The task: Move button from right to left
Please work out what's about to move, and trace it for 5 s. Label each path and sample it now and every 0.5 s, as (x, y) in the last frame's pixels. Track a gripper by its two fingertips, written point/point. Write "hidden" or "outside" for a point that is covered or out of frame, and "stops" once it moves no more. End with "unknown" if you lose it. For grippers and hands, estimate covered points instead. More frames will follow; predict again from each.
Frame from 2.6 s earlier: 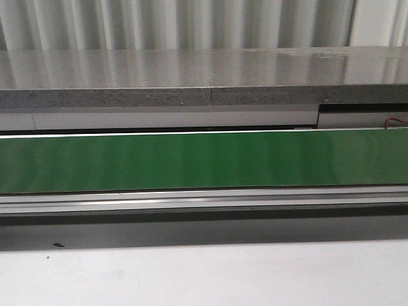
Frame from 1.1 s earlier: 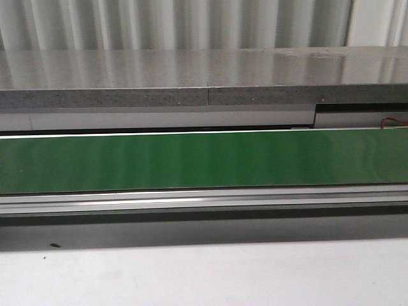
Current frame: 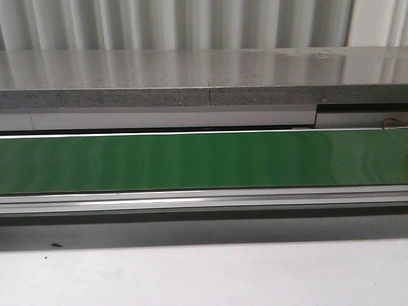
yellow push button with blue base: hidden hidden (382, 151) (353, 152) (323, 153) (292, 154) (262, 154) (230, 155) (200, 156) (171, 157) (143, 144)
robot's left gripper: outside outside outside outside outside outside outside outside (58, 128)/(116, 120) (128, 163)/(181, 156) (144, 179)/(173, 176)

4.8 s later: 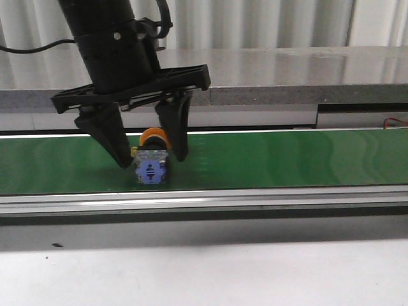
yellow push button with blue base: (152, 157) (125, 117) hidden hidden hidden hidden hidden hidden hidden hidden hidden
robot's left gripper: (135, 180)/(181, 176) (134, 153)/(159, 149) outside/(25, 109) outside outside outside outside outside outside outside outside

